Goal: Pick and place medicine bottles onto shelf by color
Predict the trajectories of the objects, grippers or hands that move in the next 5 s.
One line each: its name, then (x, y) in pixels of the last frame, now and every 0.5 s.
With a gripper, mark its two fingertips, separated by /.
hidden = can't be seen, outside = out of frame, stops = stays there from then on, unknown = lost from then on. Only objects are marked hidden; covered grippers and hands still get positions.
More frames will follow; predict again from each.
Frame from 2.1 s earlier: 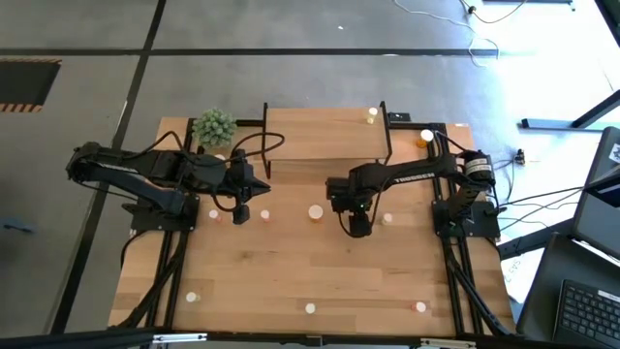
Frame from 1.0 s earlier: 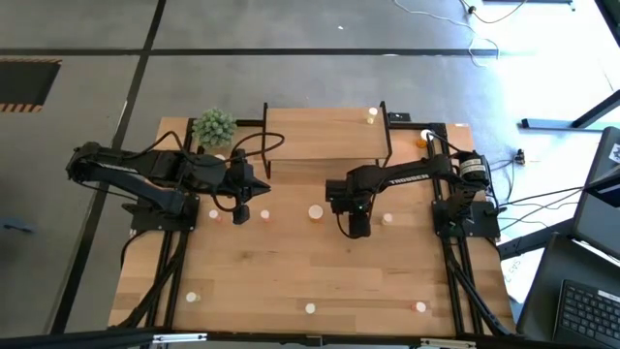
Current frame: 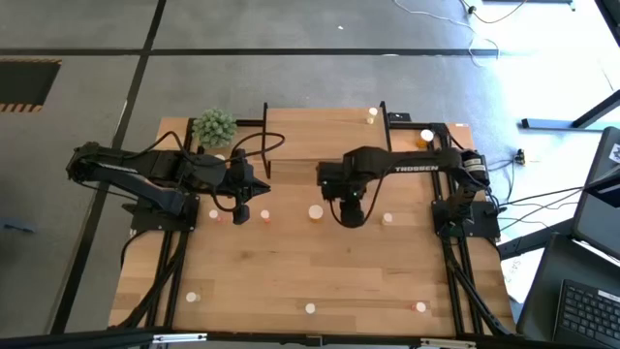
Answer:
white-capped pale green medicine bottle: hidden (329, 172) (336, 136) (340, 114) hidden hidden hidden hidden hidden hidden hidden
robot's left gripper: (271, 188)/(271, 190) (271, 188)/(271, 190) (271, 187)/(271, 189) (272, 177)/(272, 179) (273, 166)/(273, 168) (273, 167)/(273, 168) (273, 167)/(273, 168) (273, 167)/(273, 169) (273, 167)/(273, 169) (273, 167)/(273, 169) (271, 160)/(272, 162)
robot's right gripper: (345, 209)/(344, 202) (333, 173)/(334, 165) (332, 131)/(335, 124) (345, 116)/(348, 110) (351, 120)/(355, 114) stops

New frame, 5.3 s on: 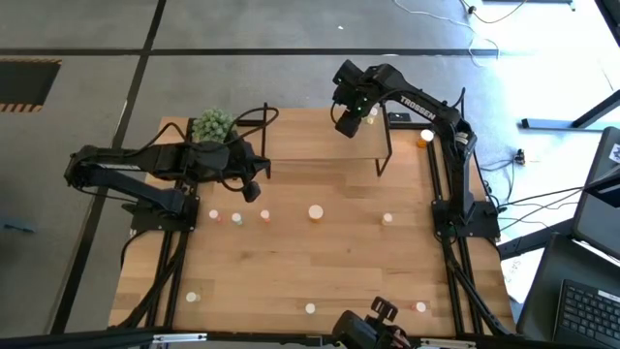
robot's left gripper: (271, 160)/(272, 162) (271, 162)/(272, 163) (271, 162)/(272, 163) (271, 162)/(272, 163) (271, 162)/(272, 163) (271, 162)/(272, 163) (278, 160)/(278, 161) (284, 157)/(284, 159) stops
robot's right gripper: (349, 121)/(352, 115) (348, 122)/(352, 115) (349, 123)/(353, 117) (354, 122)/(359, 116) (353, 130)/(357, 123) (353, 134)/(357, 128) (356, 136)/(360, 130) (356, 136)/(360, 130) (356, 136)/(360, 130) (356, 136)/(360, 130) (360, 141)/(364, 135)

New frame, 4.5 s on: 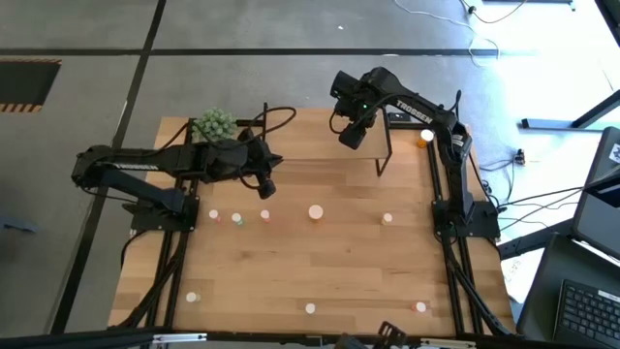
robot's left gripper: (284, 157)/(284, 159) (284, 157)/(284, 159) (284, 157)/(284, 159) (290, 153)/(290, 155) (291, 147)/(291, 149) (290, 145)/(293, 151) (296, 140)/(300, 148) (327, 148)/(330, 155) (335, 155)/(338, 162) stops
robot's right gripper: (356, 136)/(360, 130) (360, 141)/(364, 135) (372, 147)/(376, 141) (370, 148)/(374, 142) (368, 151)/(372, 144) (369, 151)/(372, 144) (369, 151)/(372, 144) (367, 156)/(369, 149) stops

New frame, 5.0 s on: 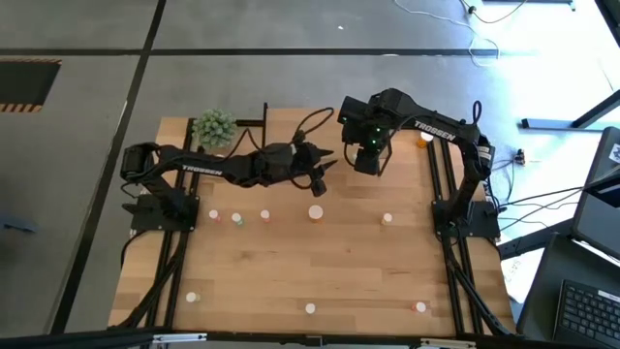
robot's left gripper: (335, 153)/(338, 160) (334, 153)/(337, 160) (333, 151)/(336, 157) (332, 145)/(336, 153) (334, 150)/(337, 157) (333, 151)/(336, 158) (333, 155)/(336, 162) (326, 161)/(328, 168) (327, 172)/(327, 180) (326, 165)/(324, 178) (326, 163)/(325, 177)

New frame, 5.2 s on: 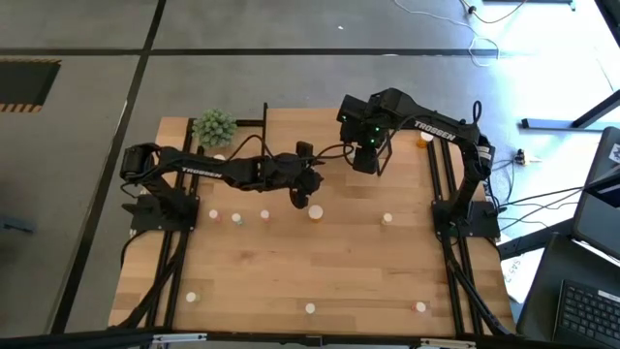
robot's left gripper: (326, 163)/(325, 177) (326, 163)/(325, 178) (328, 166)/(326, 181) (327, 155)/(331, 170) (335, 148)/(339, 162) (341, 146)/(345, 159) (344, 144)/(348, 157) (343, 141)/(348, 153) stops
robot's right gripper: (361, 158)/(362, 150) (361, 158)/(362, 150) (360, 158)/(362, 150) (359, 157)/(361, 150) (359, 157)/(360, 149) (359, 157)/(360, 149) (358, 157)/(360, 149) (352, 154)/(353, 146) (348, 153)/(349, 145) stops

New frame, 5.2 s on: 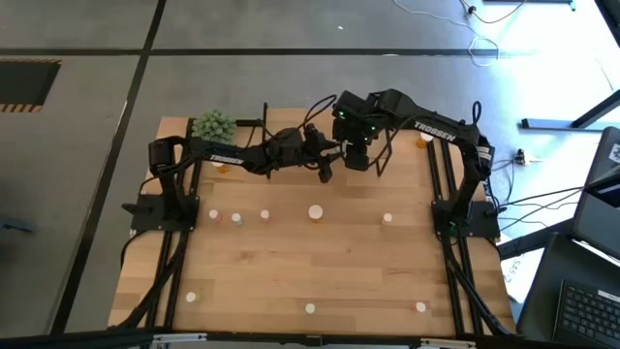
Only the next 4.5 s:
robot's left gripper: (342, 144)/(344, 152) (342, 144)/(344, 151) (341, 144)/(344, 151) (341, 143)/(344, 150) (339, 140)/(342, 147) (331, 139)/(334, 147) (312, 142)/(314, 150) (303, 147)/(306, 156) stops
robot's right gripper: (347, 154)/(348, 146) (348, 153)/(349, 145) (348, 152)/(349, 142) (350, 146)/(351, 136) (349, 141)/(351, 131) (358, 133)/(360, 122) (354, 149)/(353, 139) (357, 153)/(357, 143) (350, 146)/(350, 136) (349, 145)/(350, 136)

